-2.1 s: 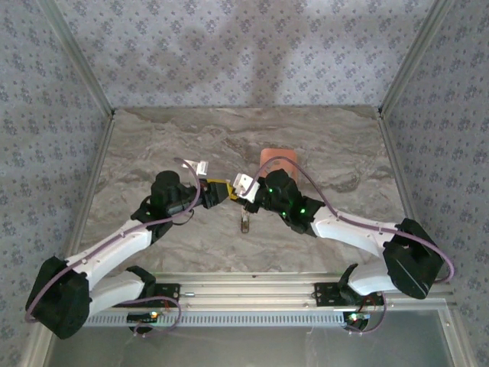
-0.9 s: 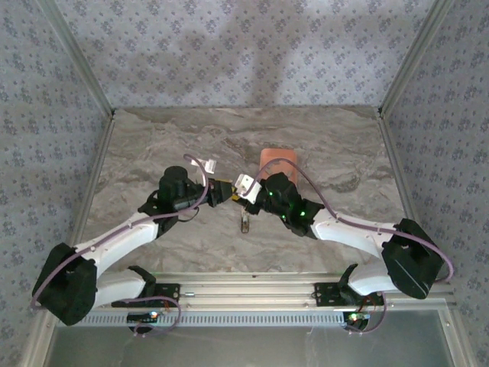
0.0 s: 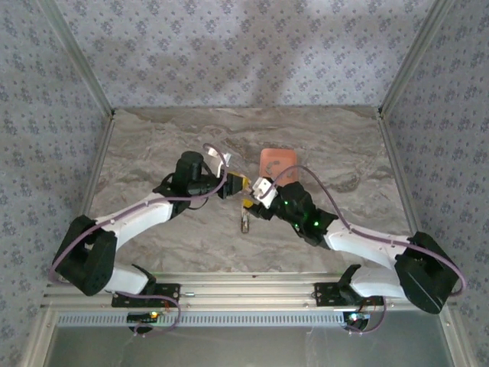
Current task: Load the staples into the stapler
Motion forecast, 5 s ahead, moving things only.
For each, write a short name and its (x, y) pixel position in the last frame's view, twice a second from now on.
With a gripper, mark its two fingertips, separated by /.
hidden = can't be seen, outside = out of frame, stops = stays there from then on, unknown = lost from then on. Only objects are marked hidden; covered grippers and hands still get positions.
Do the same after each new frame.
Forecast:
pink and white stapler: (246, 192) (251, 197) (256, 202) (258, 204) (257, 205) (255, 204) (255, 205) stops
robot's left gripper: (243, 179)/(246, 181) (252, 187)/(254, 191) (255, 201)/(255, 206) (257, 204)/(257, 210) (256, 196)/(255, 214) (249, 198)/(248, 217) (251, 201)/(250, 218) (253, 204)/(252, 218) (251, 202)/(250, 215) (251, 203)/(250, 213) (249, 205)/(248, 210)
robot's right gripper: (245, 199)/(255, 184) (267, 195)/(278, 182) (263, 216)/(269, 202) (257, 218)/(259, 209) (259, 214)/(260, 208) (258, 212)/(259, 207) (258, 213)/(258, 208) (256, 214)/(257, 208) (256, 214)/(257, 208) (256, 215)/(257, 209) (256, 217)/(258, 203)

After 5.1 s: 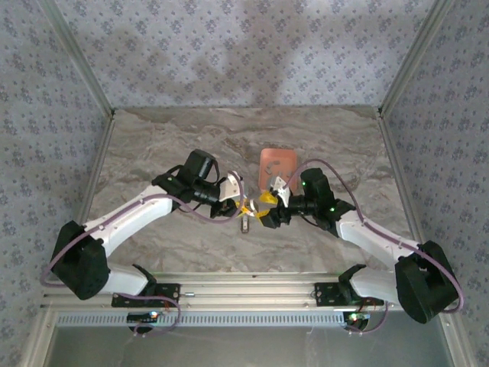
pink and white stapler: (251, 207) (248, 208) (249, 209) (251, 214) (251, 215) (251, 214) (248, 209) (267, 213) (275, 209) (264, 214) (262, 217)
robot's left gripper: (247, 205)/(247, 210) (244, 205)/(244, 210) (242, 204)/(242, 209) (244, 206)/(244, 212) (245, 208)/(245, 213) (247, 209)/(247, 215) (243, 196)/(245, 213) (214, 178)/(235, 196) (186, 186)/(211, 190) (180, 187)/(206, 189) (179, 187)/(205, 188)
robot's right gripper: (255, 215)/(260, 200) (249, 209)/(258, 201) (261, 204)/(270, 201) (271, 207)/(281, 206) (263, 223)/(268, 208) (251, 220)/(252, 208) (253, 216)/(253, 213) (267, 220)/(269, 218) (271, 215)/(275, 214) (262, 212)/(265, 212) (260, 213)/(264, 213)

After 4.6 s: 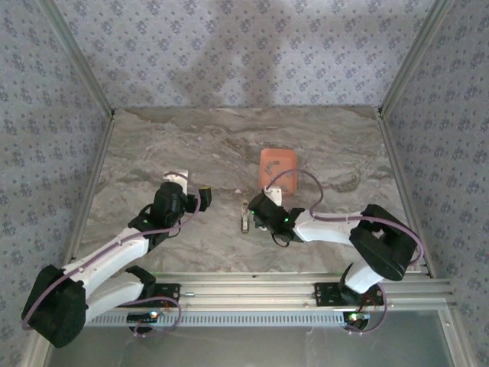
salmon plastic tray: (277, 172) (277, 172) (277, 172) (277, 172) (277, 172) (278, 172) (280, 174) (282, 175) (296, 188) (306, 200) (306, 200)
grey staple strip: (280, 174) (280, 174) (280, 174) (280, 174) hidden hidden hidden (283, 177) (296, 190) (307, 202) (307, 202)
robot's left gripper: (180, 187)/(206, 189) (178, 186)/(204, 188) (178, 186)/(204, 188) (179, 187)/(205, 189) (182, 191)/(208, 193) (188, 192)/(212, 194) (190, 188)/(215, 190) (192, 187)/(216, 189) (192, 187)/(216, 189) stops
robot's right gripper: (261, 212)/(265, 212) (260, 214)/(265, 214) (257, 215)/(266, 215) (256, 215)/(270, 216) (275, 189)/(290, 190) (288, 177)/(303, 178) (292, 181)/(305, 181) (297, 188)/(309, 188) (313, 206)/(326, 207) (323, 217)/(336, 219) (312, 194)/(322, 196)

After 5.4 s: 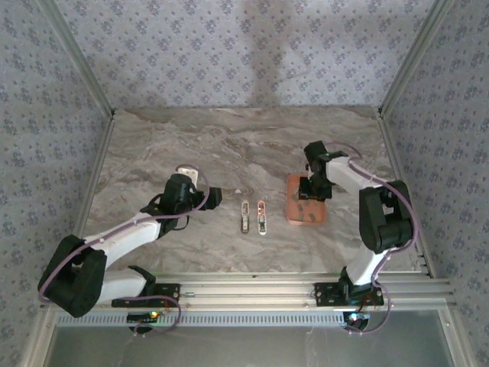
robot's right gripper: (304, 199)/(312, 200) (303, 198)/(310, 199) (303, 196)/(310, 197) (304, 194)/(313, 195) (301, 199)/(310, 200) (303, 199)/(308, 199) (301, 199)/(308, 199) (304, 199)/(307, 199) (300, 194)/(304, 194) (283, 207)/(287, 207) (267, 213)/(270, 213)

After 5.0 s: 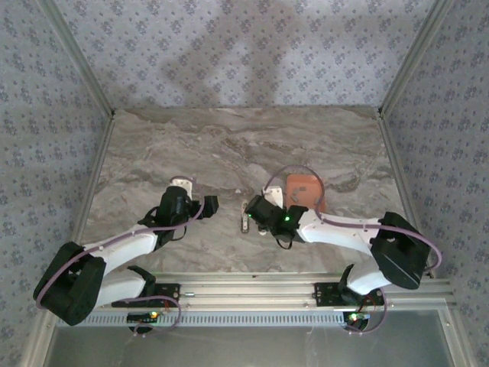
robot's right gripper: (267, 213)/(270, 213) (260, 219)/(264, 219) (260, 223)/(264, 222) (261, 220)/(265, 220) (261, 220)/(264, 220) (261, 221)/(265, 221) (260, 223)/(266, 222) (260, 215)/(269, 215) (264, 218)/(272, 219) stops

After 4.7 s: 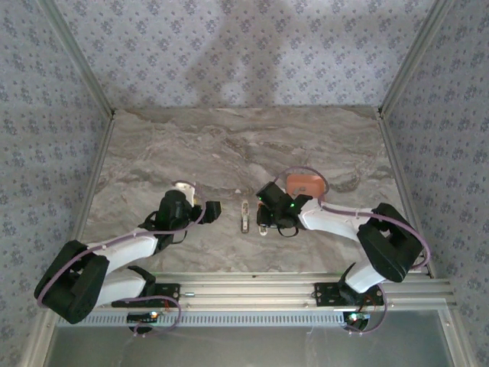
robot's left gripper: (197, 201)/(218, 203) (197, 202)/(218, 204) (197, 202)/(218, 204) (197, 199)/(218, 201) (198, 198)/(219, 201) (199, 198)/(220, 201) (201, 198)/(222, 201) (205, 196)/(226, 198) stops
robot's right gripper: (262, 218)/(270, 219) (262, 220)/(269, 221) (262, 221)/(268, 221) (262, 218)/(270, 218) (269, 207)/(278, 208) (294, 196)/(303, 197) (298, 198)/(307, 198) (298, 204)/(306, 203) (296, 207)/(304, 206) (298, 208)/(304, 207) (302, 200)/(305, 200)

